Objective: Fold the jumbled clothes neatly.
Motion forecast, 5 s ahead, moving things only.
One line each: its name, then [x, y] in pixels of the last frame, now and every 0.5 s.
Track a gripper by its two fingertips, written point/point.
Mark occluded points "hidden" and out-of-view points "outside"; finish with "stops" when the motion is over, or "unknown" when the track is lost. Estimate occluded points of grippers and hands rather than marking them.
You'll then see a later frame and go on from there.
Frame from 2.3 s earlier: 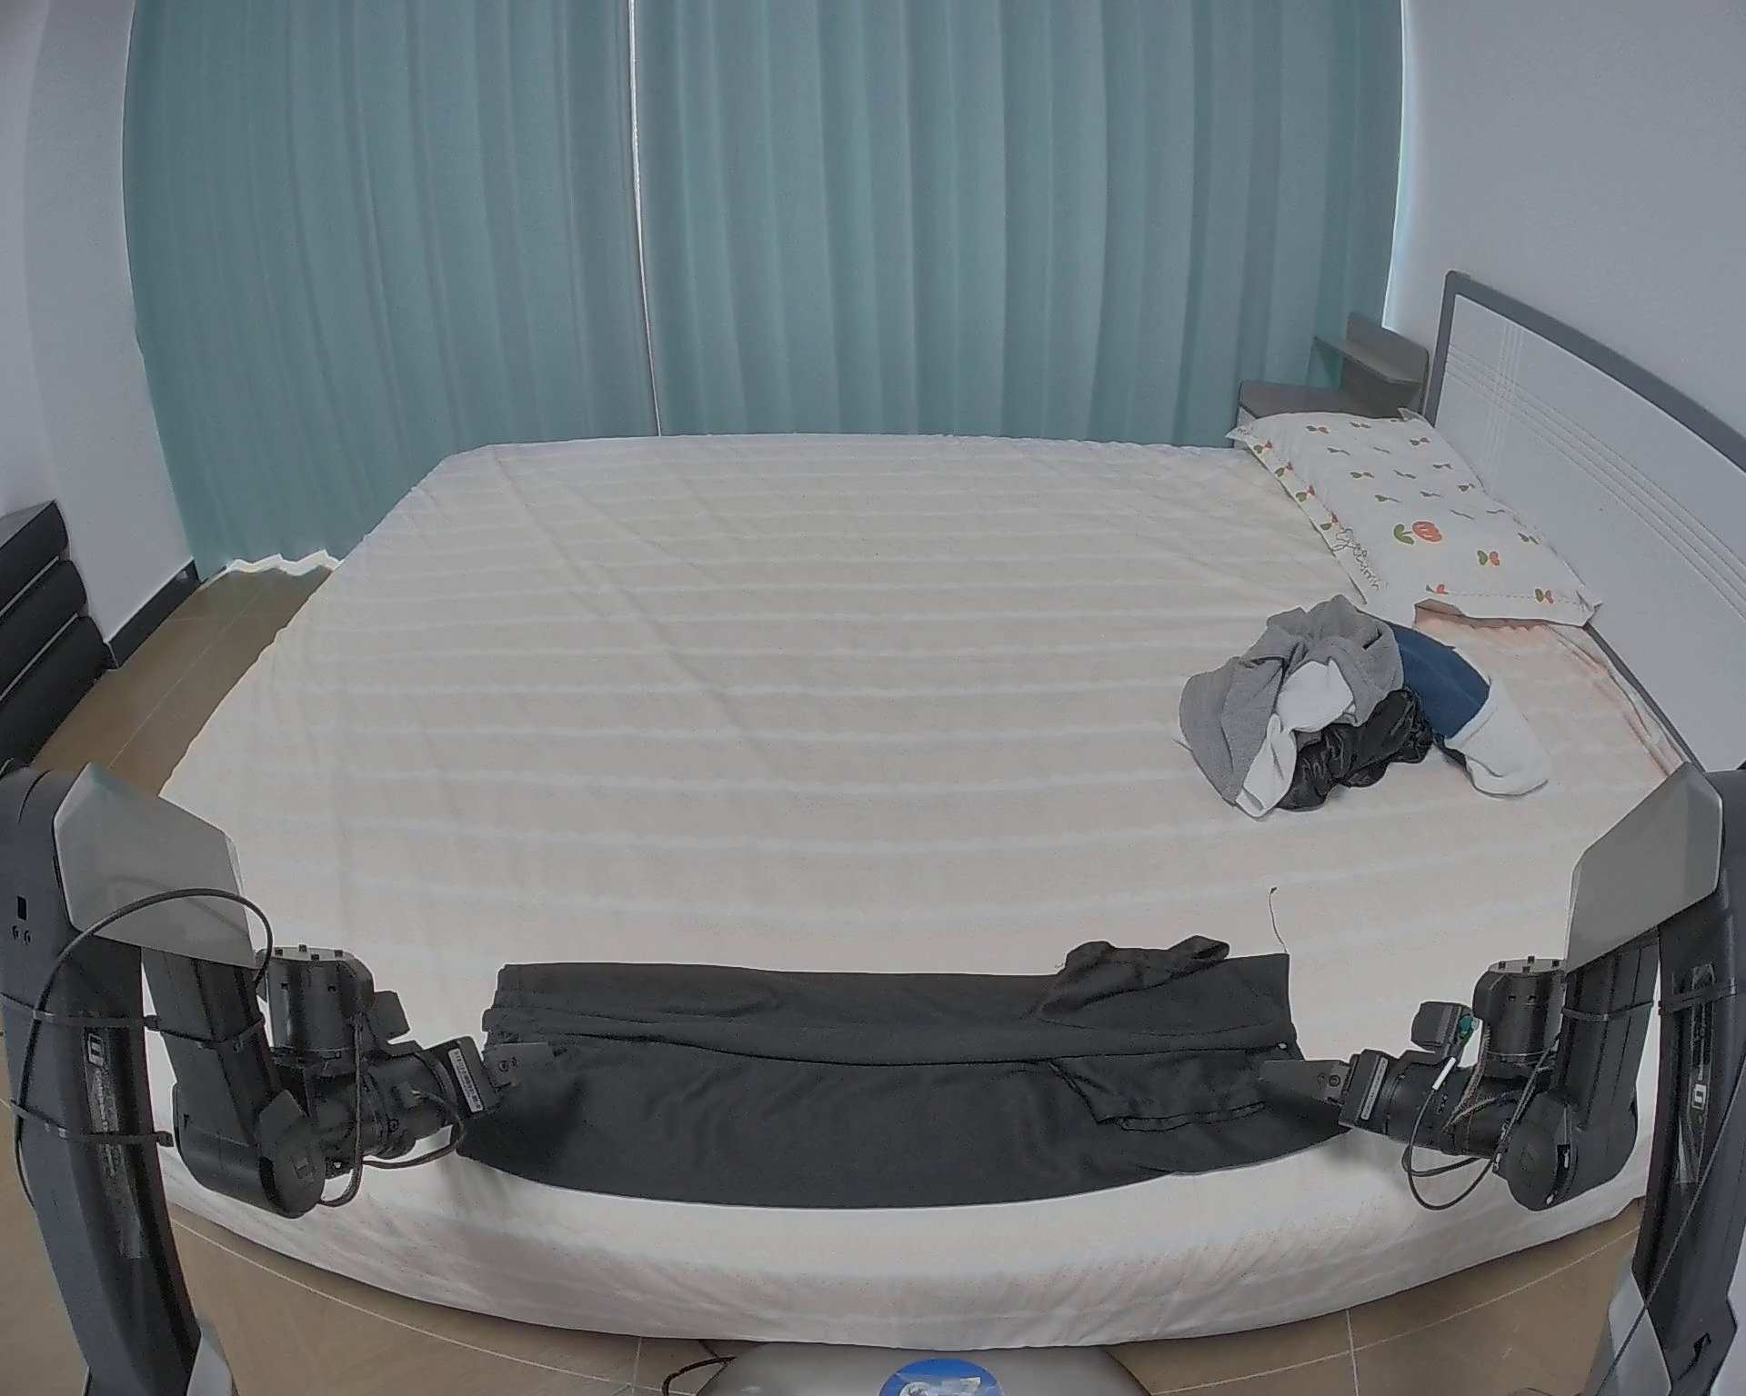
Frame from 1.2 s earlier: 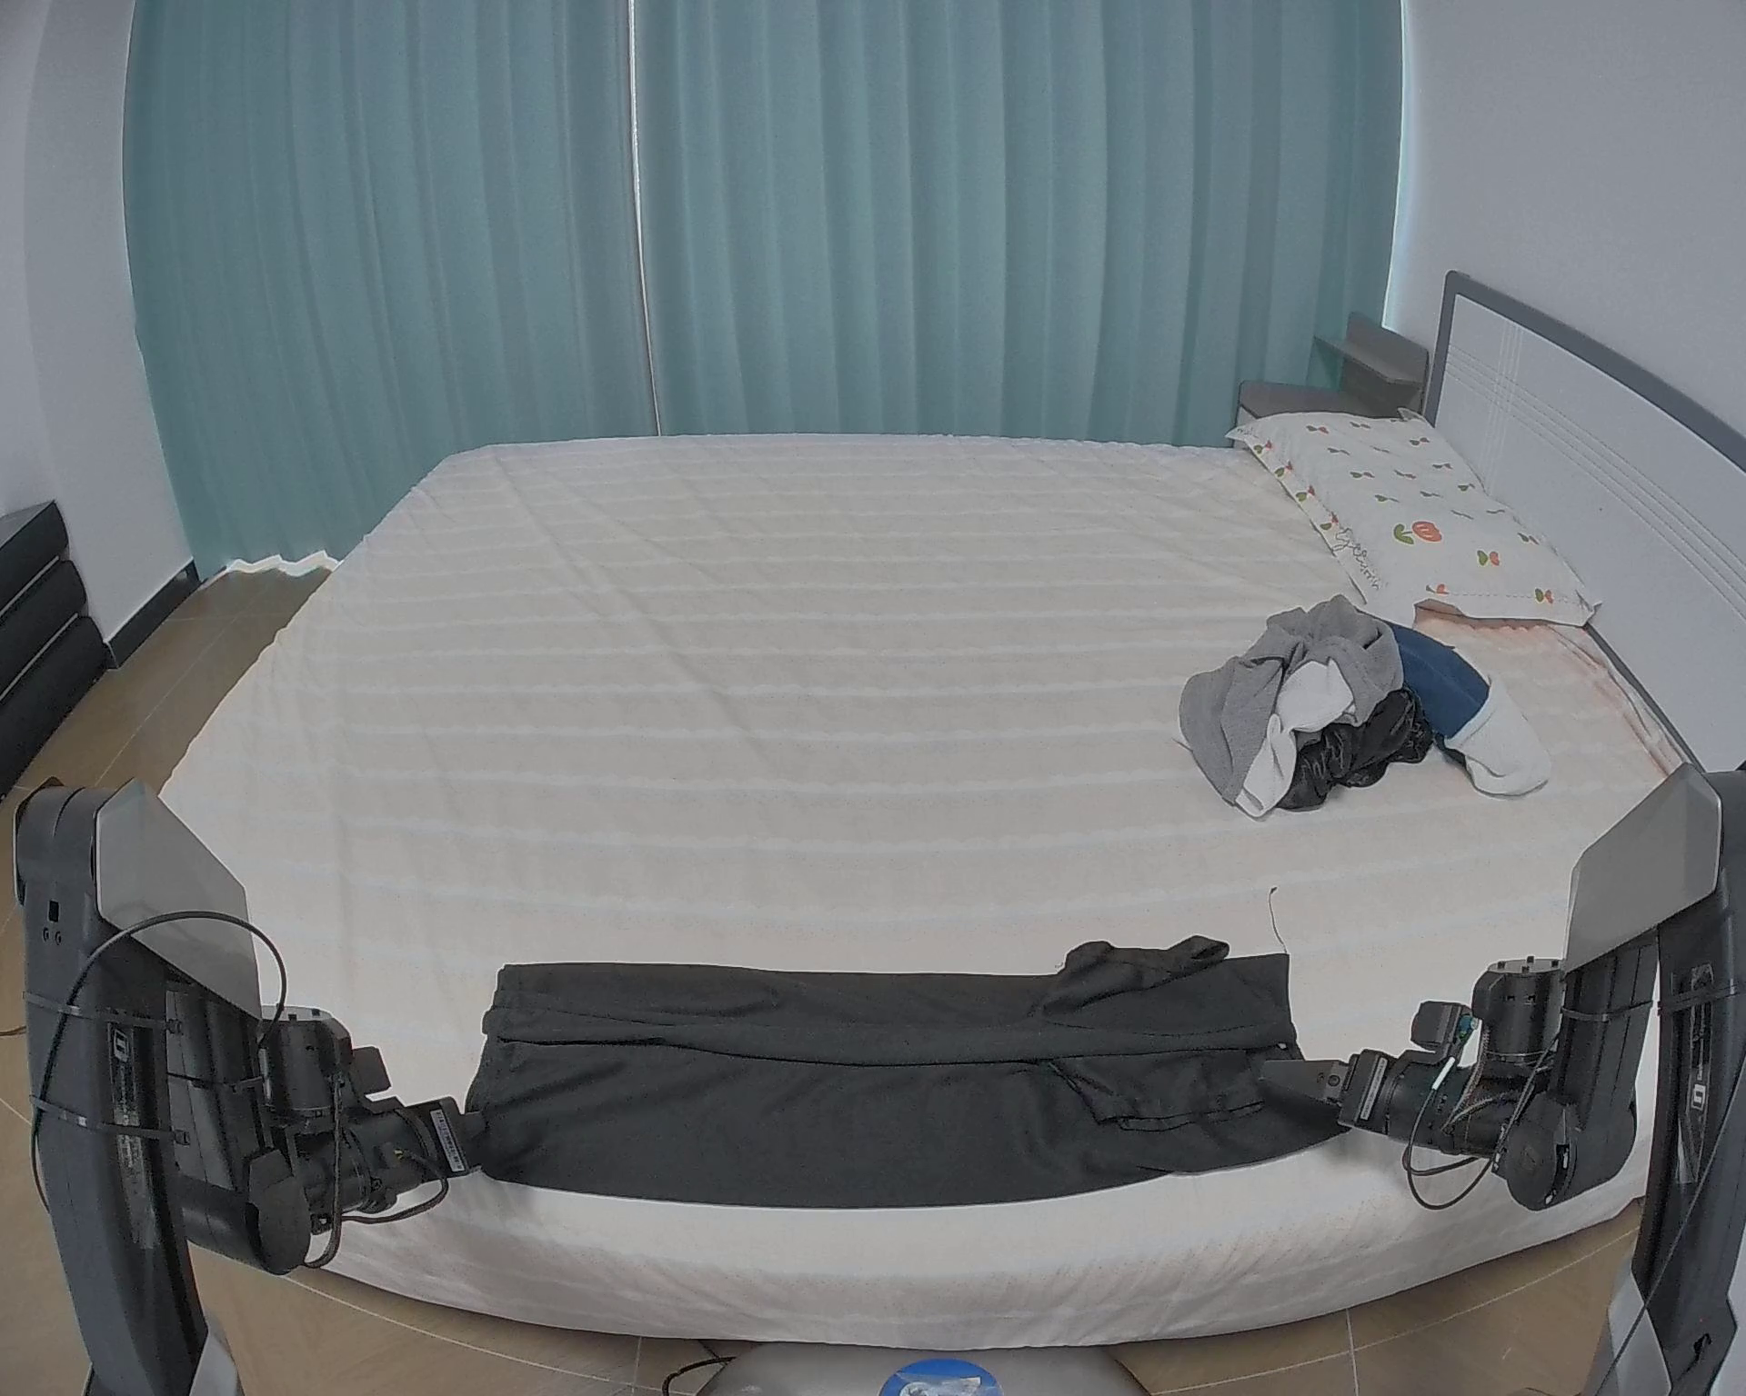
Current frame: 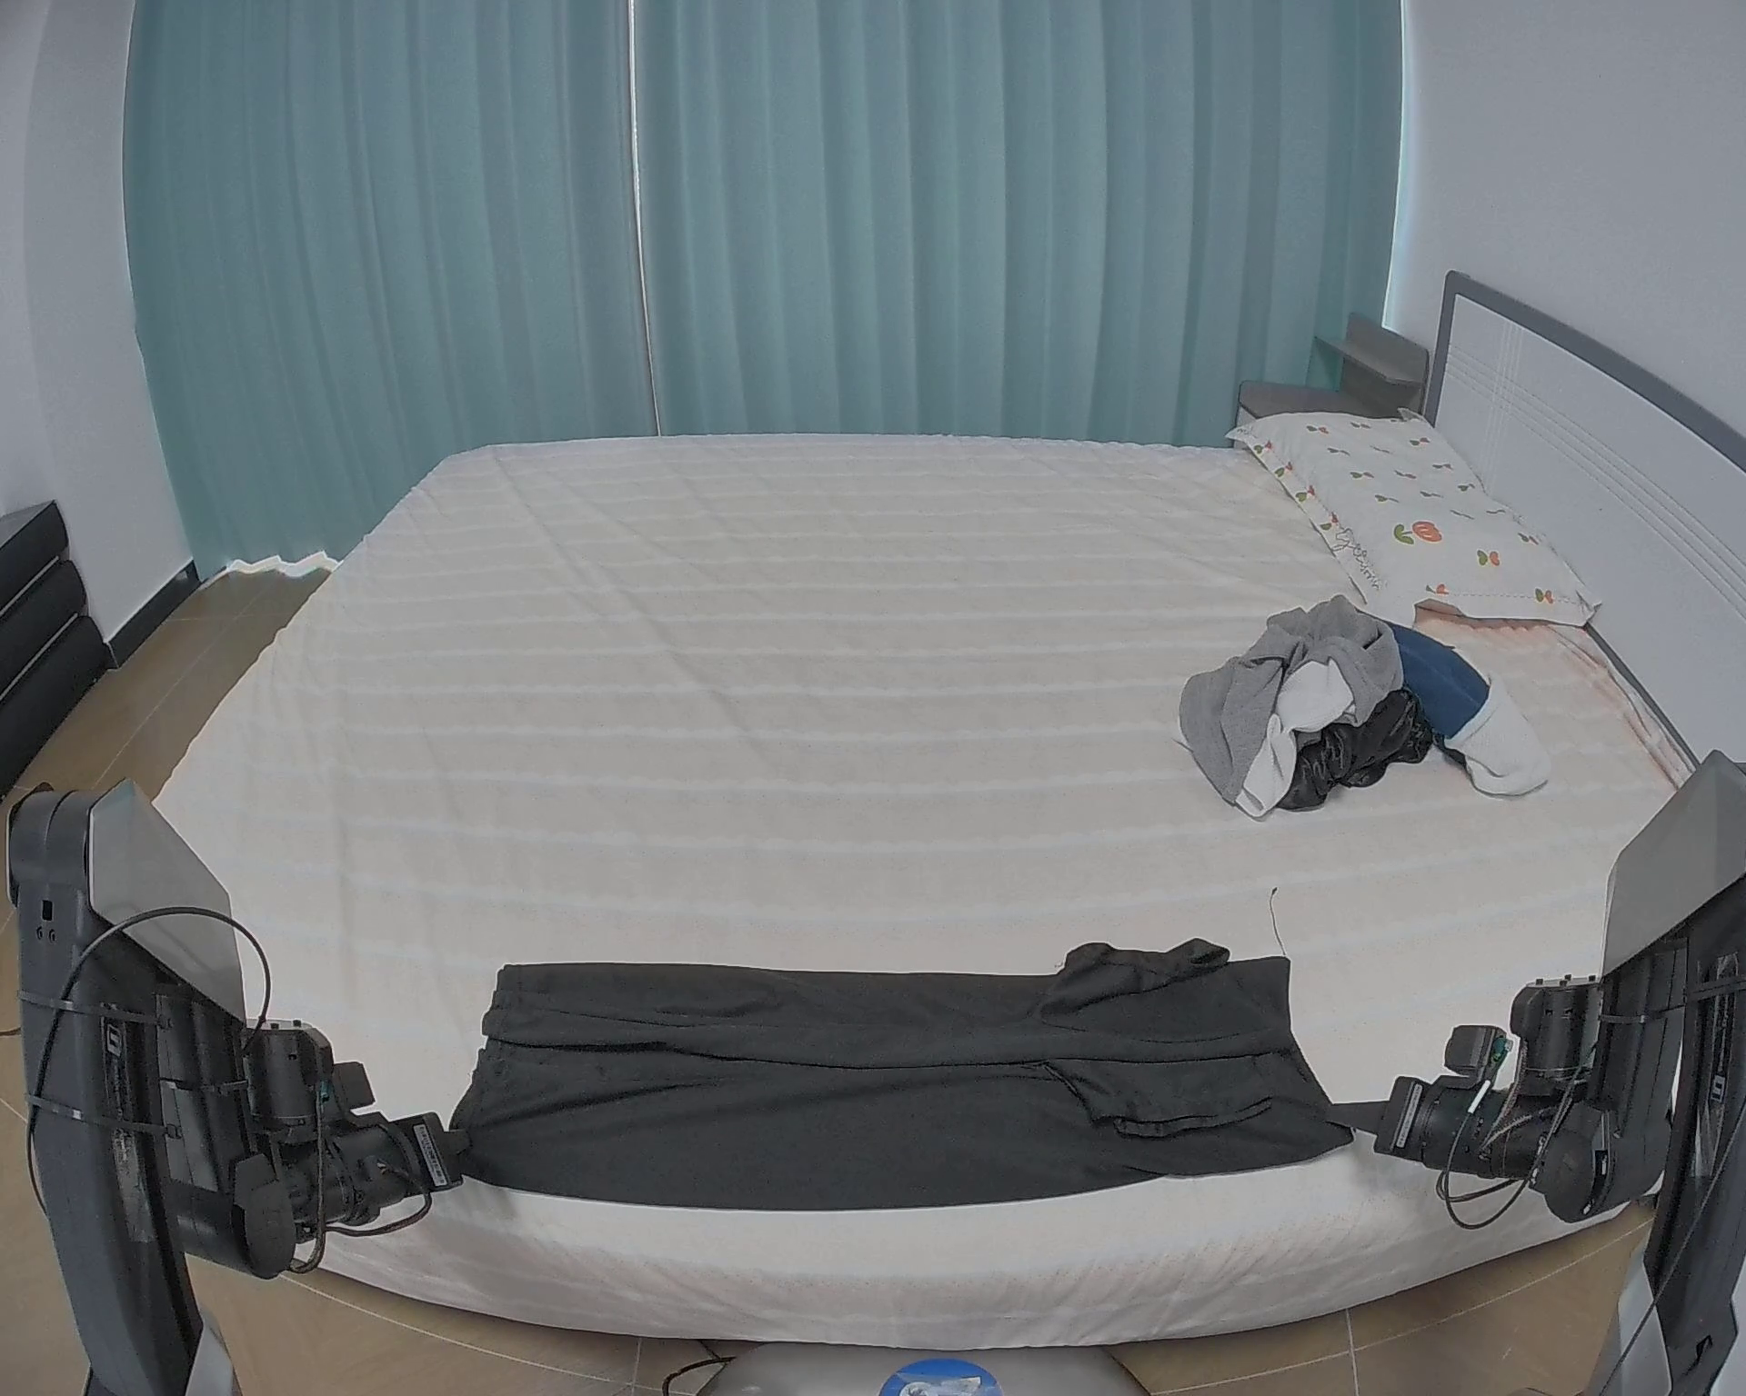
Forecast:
robot's left gripper: [457, 1137]/[462, 1136] [449, 1154]/[454, 1153] [434, 1168]/[468, 1165] [405, 1122]/[481, 1083] [455, 996]/[525, 927] [474, 1031]/[552, 972] [507, 1019]/[513, 1015] [470, 986]/[474, 982] [468, 978]/[471, 974] [466, 941]/[470, 937] [444, 904]/[447, 899]
robot's right gripper: [1335, 1104]/[1338, 1105] [1347, 1132]/[1350, 1132] [1333, 1138]/[1357, 1141] [1322, 1055]/[1376, 1095] [1271, 1021]/[1326, 1079] [1256, 1037]/[1313, 1093] [1261, 1030]/[1321, 1085] [1241, 1001]/[1305, 1061] [1222, 992]/[1287, 1050] [1261, 949]/[1264, 953] [1286, 919]/[1289, 923]

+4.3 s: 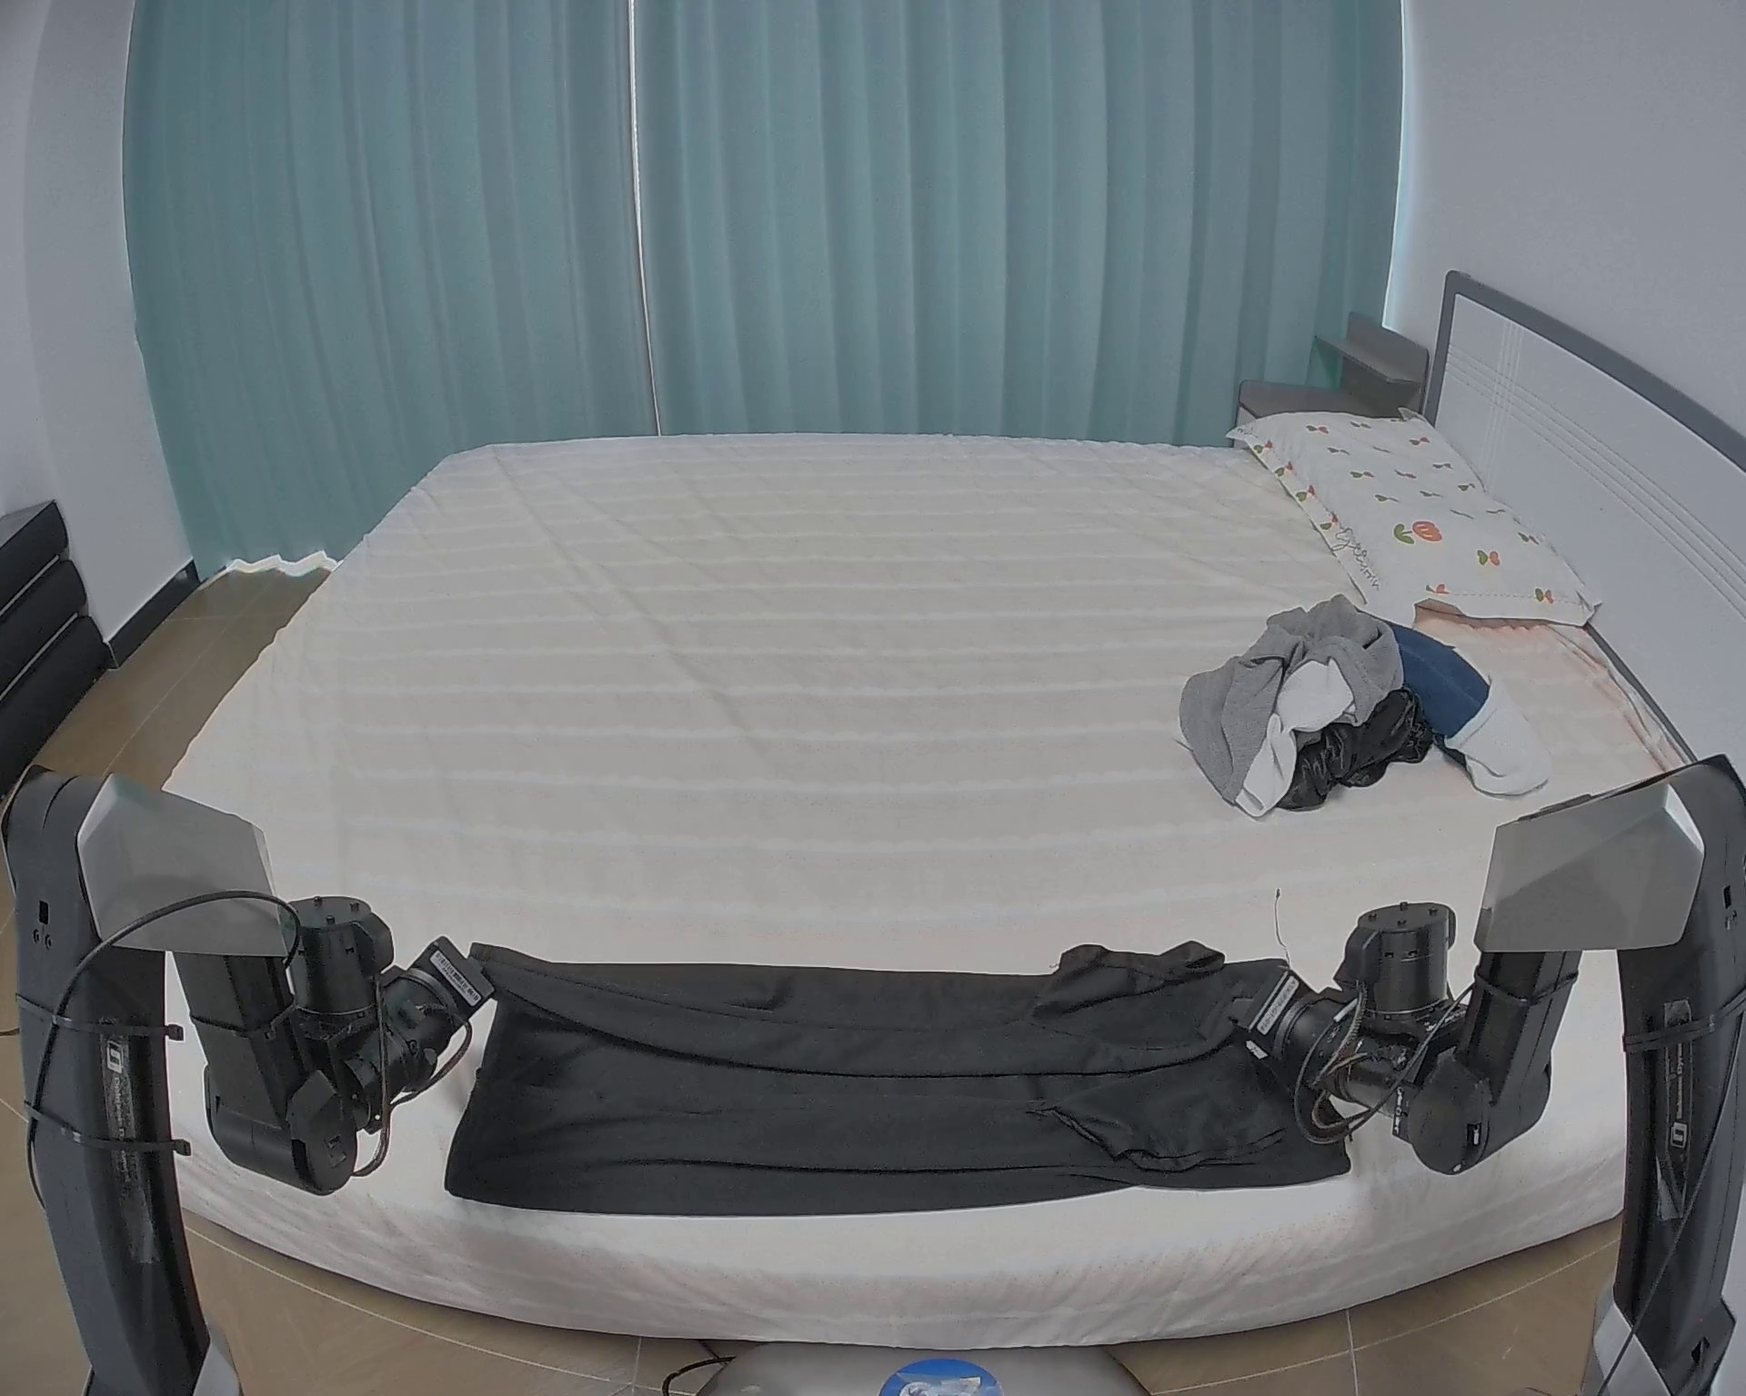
robot's left gripper: [470, 968]/[474, 964] [448, 893]/[450, 888] [453, 986]/[457, 983] [463, 1065]/[471, 1061] [410, 1052]/[476, 987] [452, 992]/[516, 923] [475, 989]/[550, 935] [494, 982]/[498, 978] [493, 983]/[497, 980] [468, 1002]/[522, 959] [459, 1009]/[533, 950]
robot's right gripper: [1243, 998]/[1248, 1002] [1286, 888]/[1288, 892] [1295, 992]/[1298, 995] [1286, 1055]/[1294, 1059] [1273, 981]/[1339, 1035] [1264, 961]/[1323, 1021] [1249, 985]/[1308, 1046] [1258, 964]/[1318, 1025] [1201, 955]/[1266, 993] [1179, 967]/[1245, 994] [1219, 1007]/[1223, 1008]

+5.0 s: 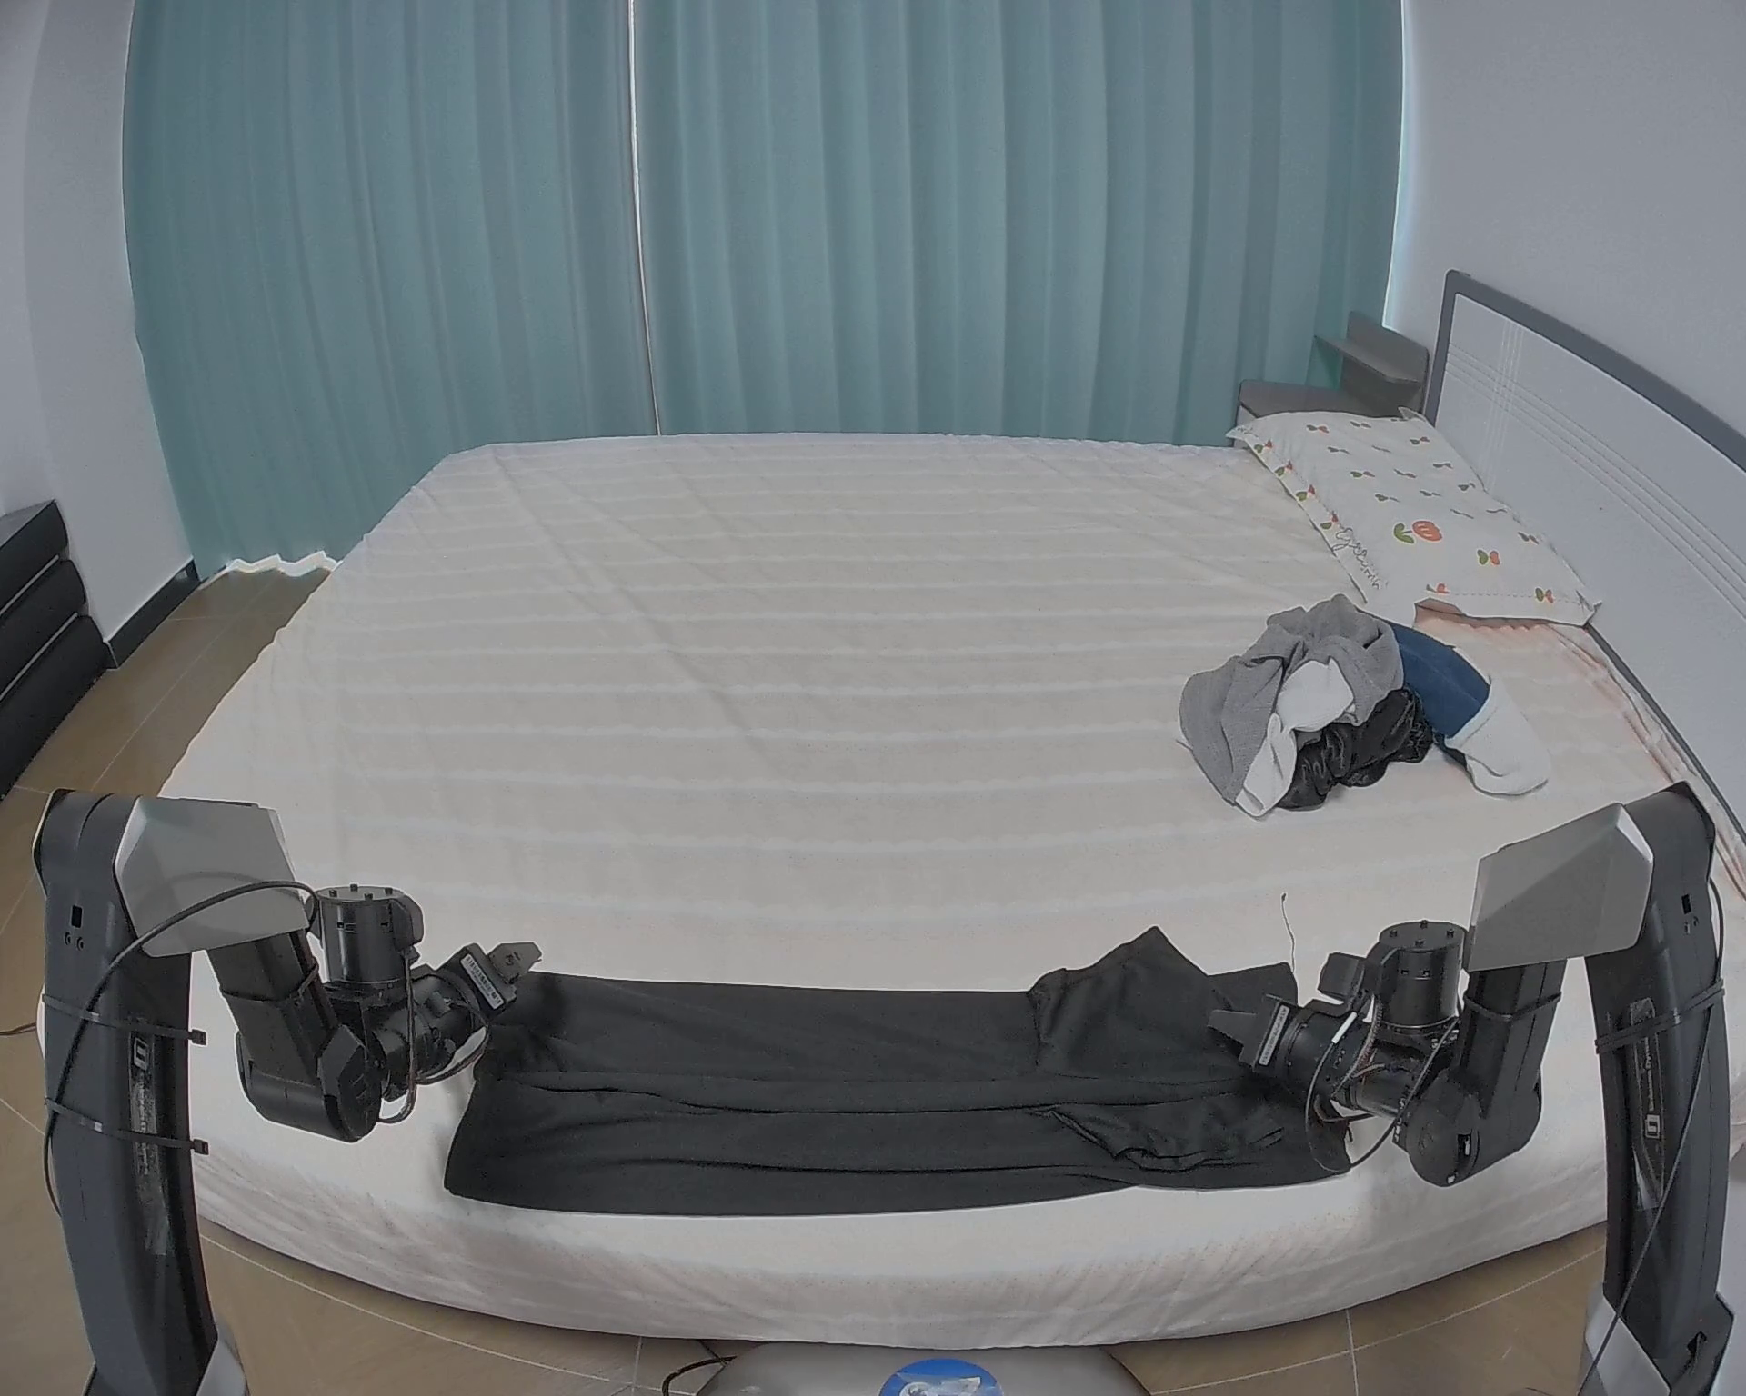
robot's left gripper: [459, 1009]/[533, 950] [459, 1009]/[532, 950] [459, 1007]/[532, 949] [459, 1007]/[532, 948] [459, 1008]/[532, 949] [458, 1008]/[531, 949] [454, 1005]/[527, 945] [449, 1019]/[535, 978] [474, 1061]/[571, 1043] [500, 1076]/[570, 1067] [510, 1061]/[519, 1060]
robot's right gripper: [1219, 1007]/[1223, 1008] [1224, 996]/[1246, 1004] [1188, 995]/[1254, 1016] [1228, 1022]/[1231, 1023] [1249, 1031]/[1252, 1032] [1261, 1026]/[1265, 1027] [1247, 1002]/[1309, 1026] [1286, 940]/[1336, 986] [1268, 958]/[1320, 1003] stops

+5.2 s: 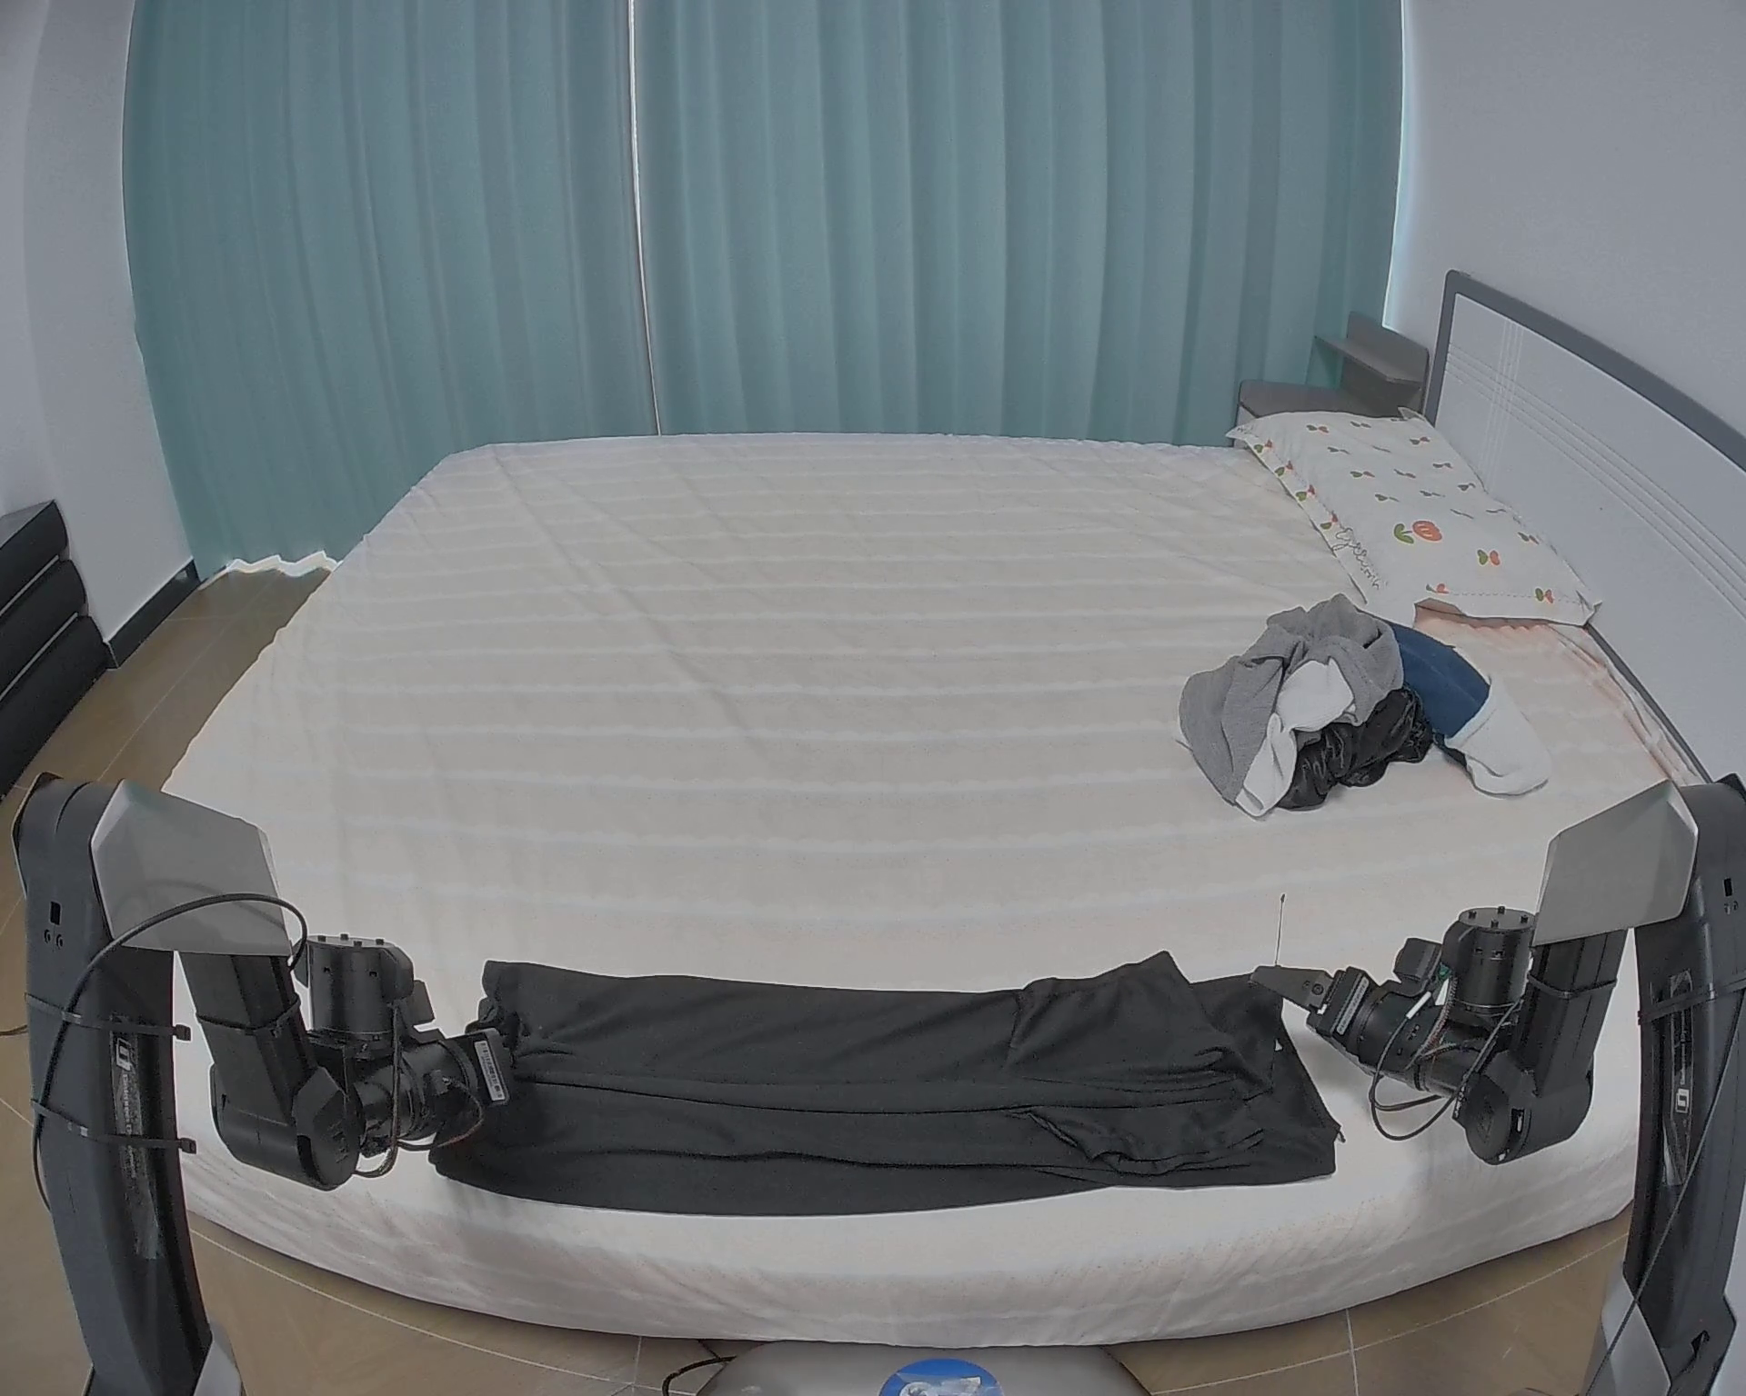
black T-shirt: [887, 1088] [884, 1061] [889, 1050] [858, 1051] [820, 1054] [761, 1060] [728, 1067] [737, 1072] [735, 1072] [767, 1073] [874, 1073]
robot's left gripper: [496, 1055]/[504, 1053] [494, 1046]/[502, 1044] [516, 1000]/[524, 996] [554, 979]/[562, 975] [645, 965]/[655, 961] [787, 951]/[798, 947] [846, 977]/[856, 974] [773, 1017]/[896, 968] [624, 1048]/[717, 968] [534, 1030]/[595, 932] [531, 1038]/[592, 941]
robot's right gripper: [1261, 966]/[1314, 1010] [1261, 966]/[1313, 1010] [1261, 964]/[1313, 1008] [1272, 949]/[1323, 995] [1269, 954]/[1321, 999] [1265, 957]/[1317, 1001] [1262, 958]/[1315, 1002] [1263, 958]/[1316, 1002] [1262, 960]/[1315, 1004] [1233, 973]/[1299, 1012] [1130, 1005]/[1218, 1029]

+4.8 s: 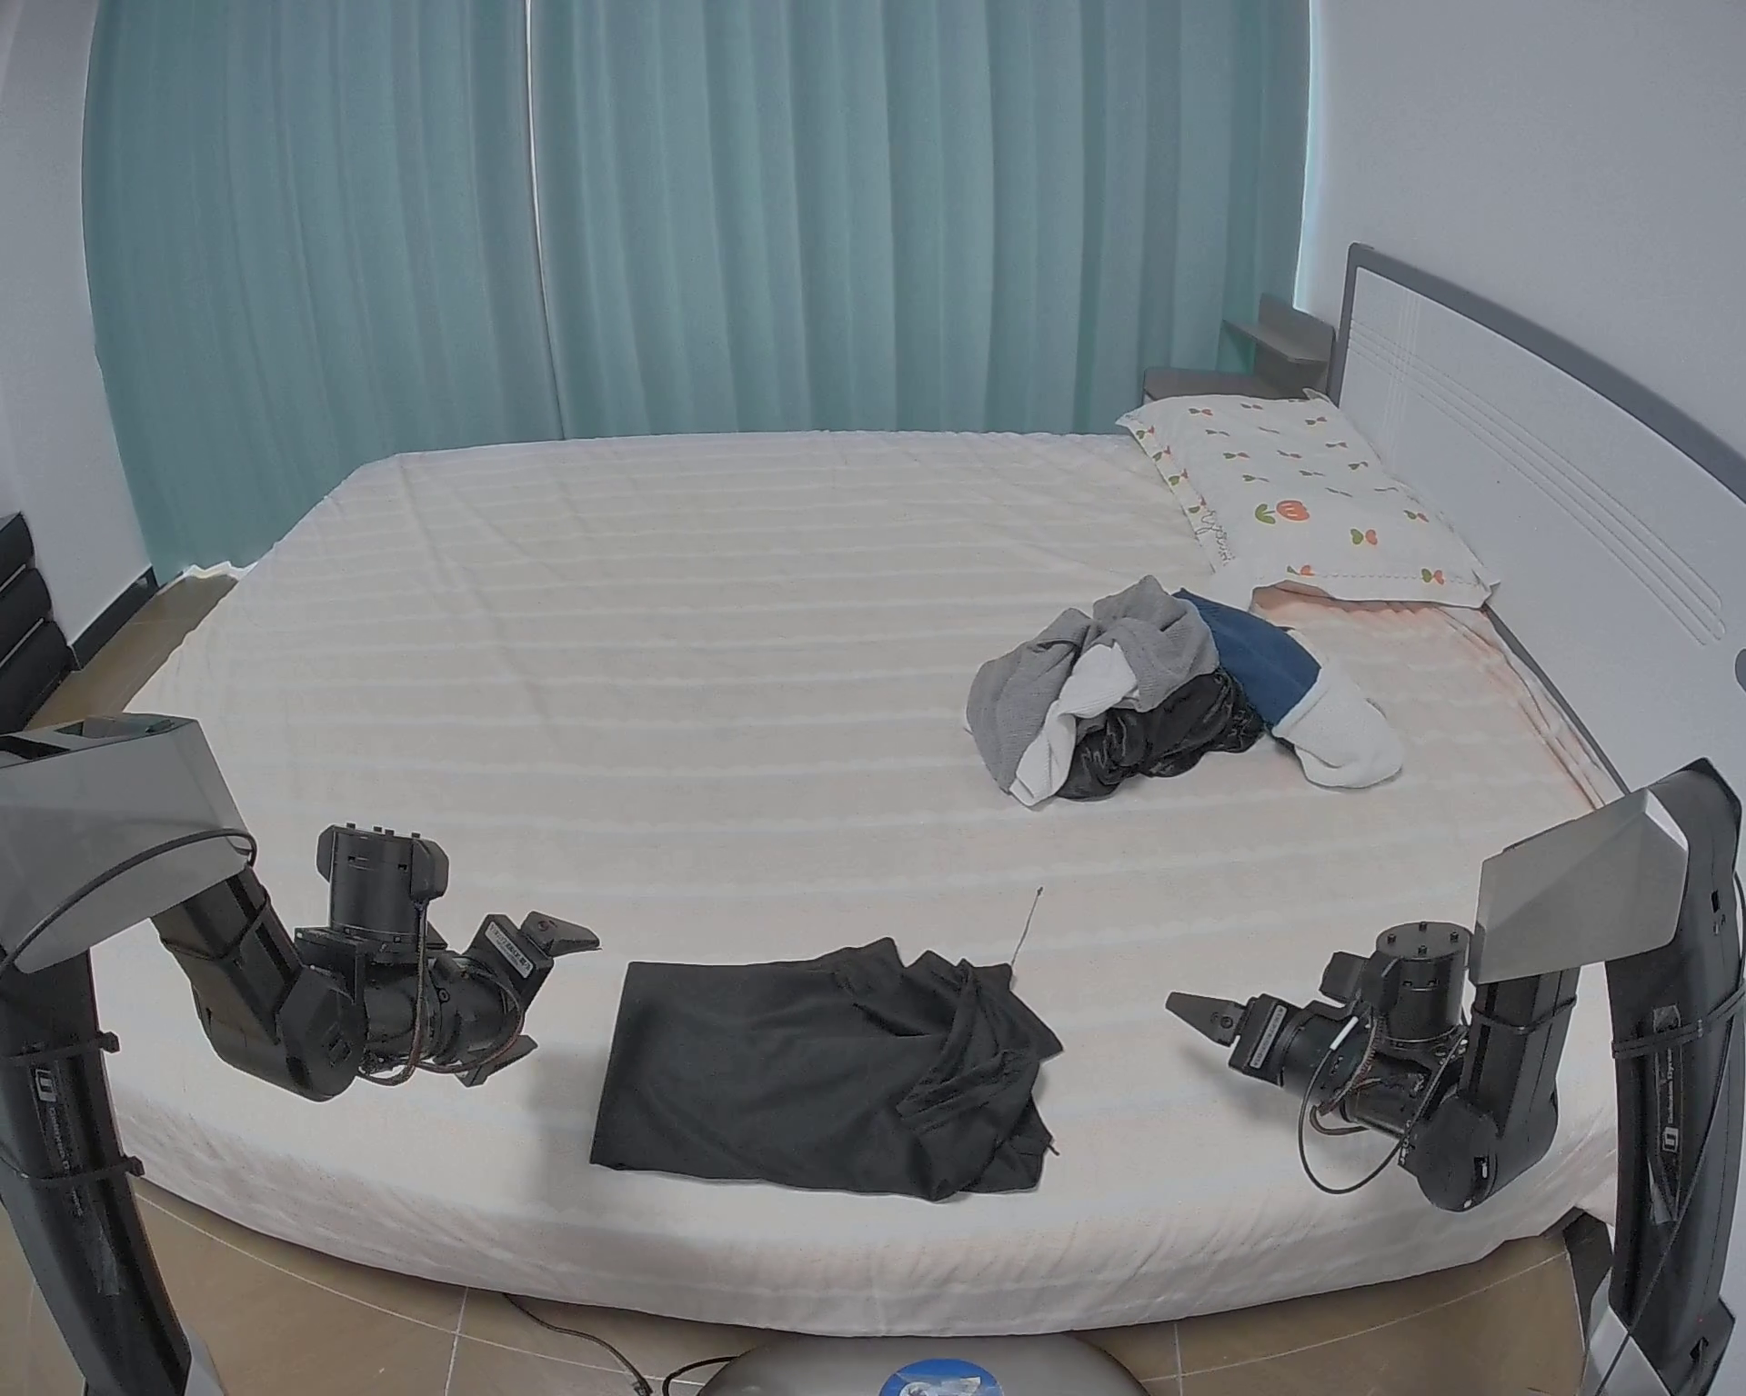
black T-shirt: [821, 1074] [952, 1072] [1004, 1080] [1006, 1081] [1009, 1082] [1009, 1082] [1009, 1082] [1012, 1081] [1015, 1080] [1031, 1077] [1034, 1077]
robot's right gripper: [1180, 988]/[1256, 1020] [1069, 1055]/[1174, 1058] [1102, 1092]/[1218, 1076] [1177, 1117]/[1290, 1094] [1285, 1127]/[1386, 1091] [1231, 1015]/[1321, 1026] [1128, 966]/[1218, 980] [1110, 967]/[1163, 970] [1187, 947]/[1191, 948] [1237, 951]/[1241, 953] [1220, 958]/[1254, 971]

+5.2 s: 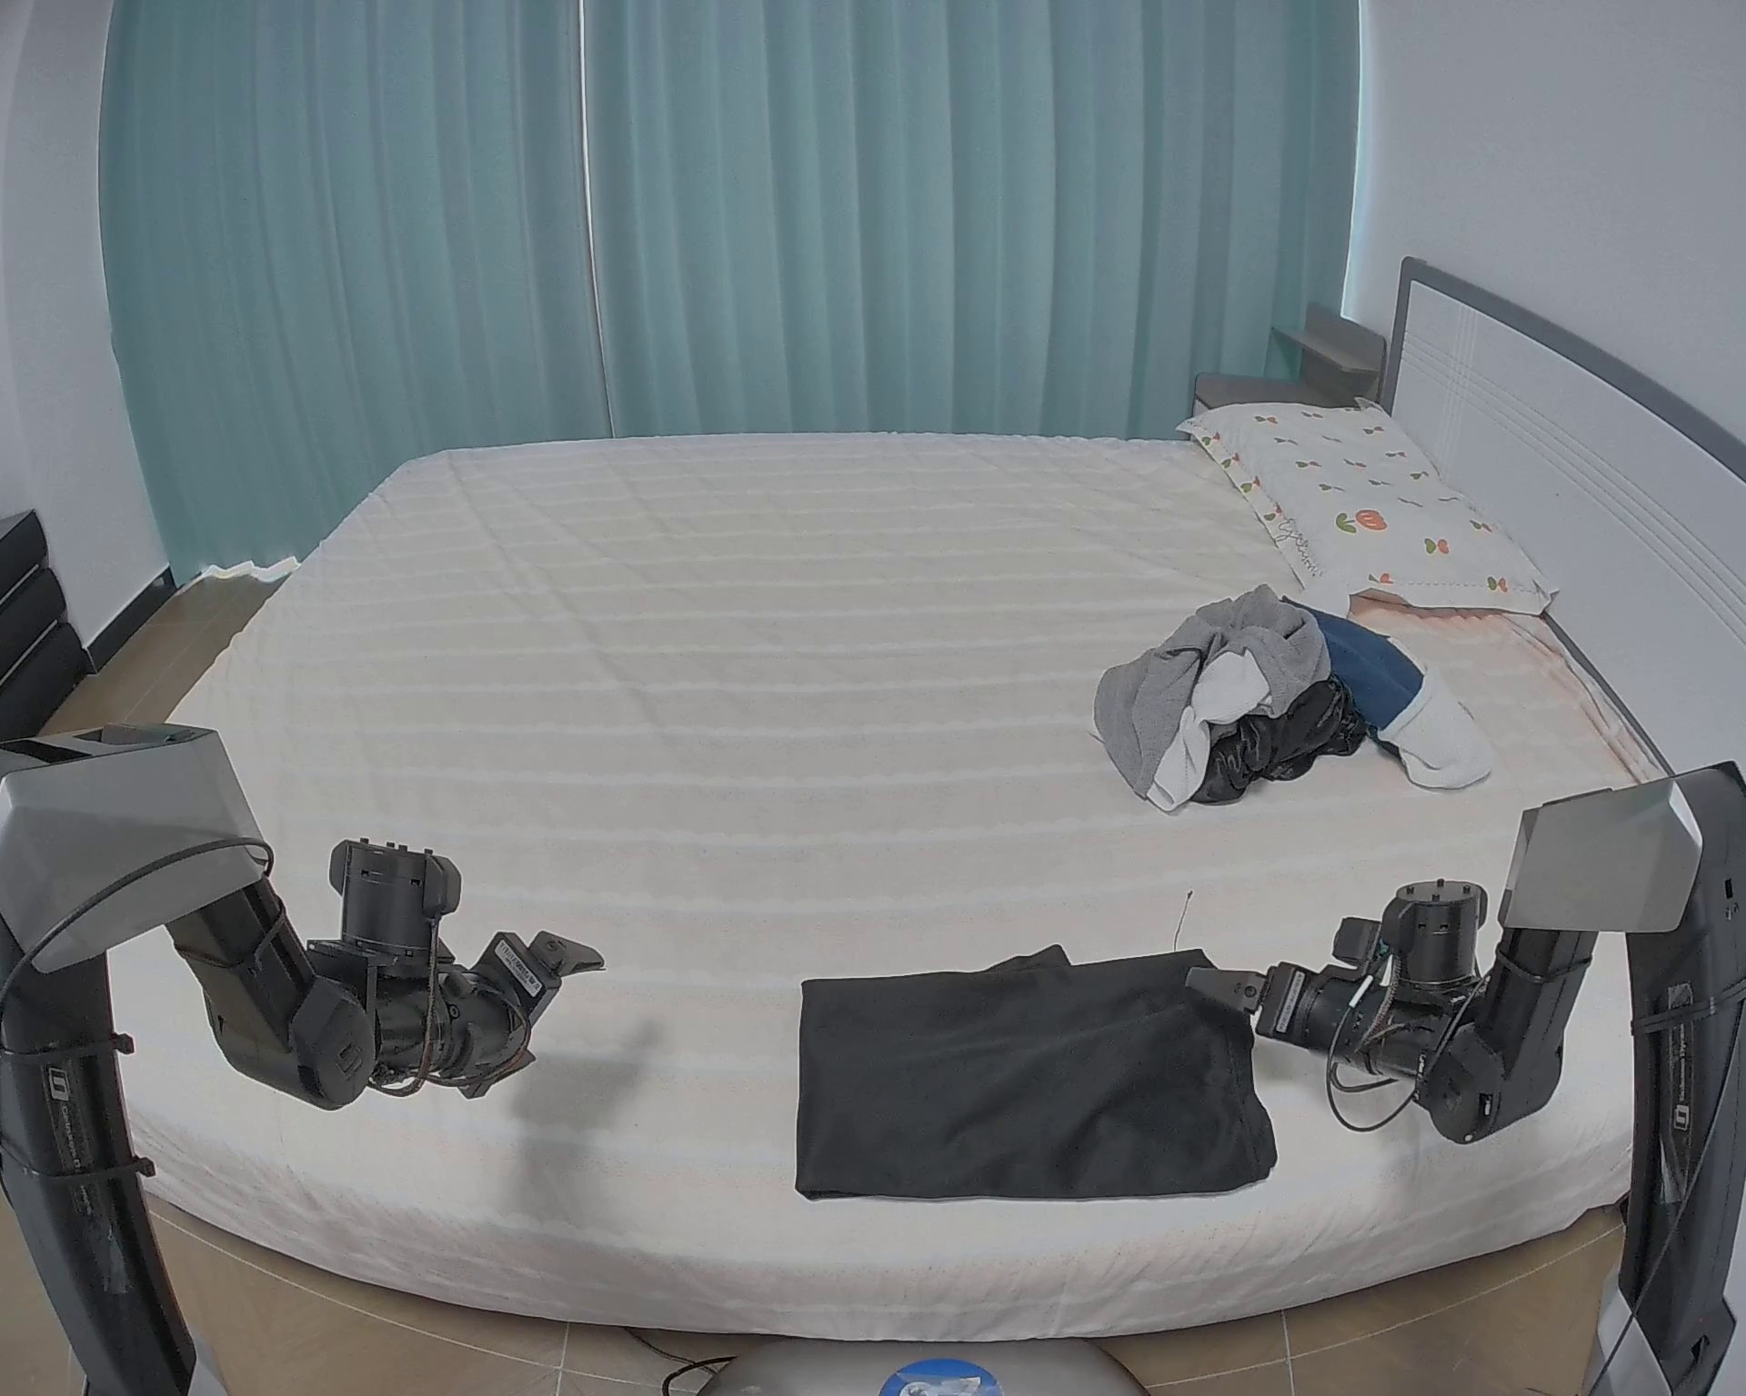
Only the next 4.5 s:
black T-shirt: [1034, 1077] [1028, 1052] [1027, 1040] [1032, 1040] [1034, 1048] [1037, 1092] [1041, 1140] stops
robot's right gripper: [1198, 966]/[1269, 991] [1210, 1058]/[1280, 1062] [1233, 1103]/[1250, 1101] [1262, 1115]/[1266, 1114] [1232, 1125]/[1306, 1103] [1230, 947]/[1285, 984] [1187, 941]/[1242, 977] [1196, 995]/[1209, 1000] [1224, 979]/[1227, 980] [1213, 985]/[1238, 997]

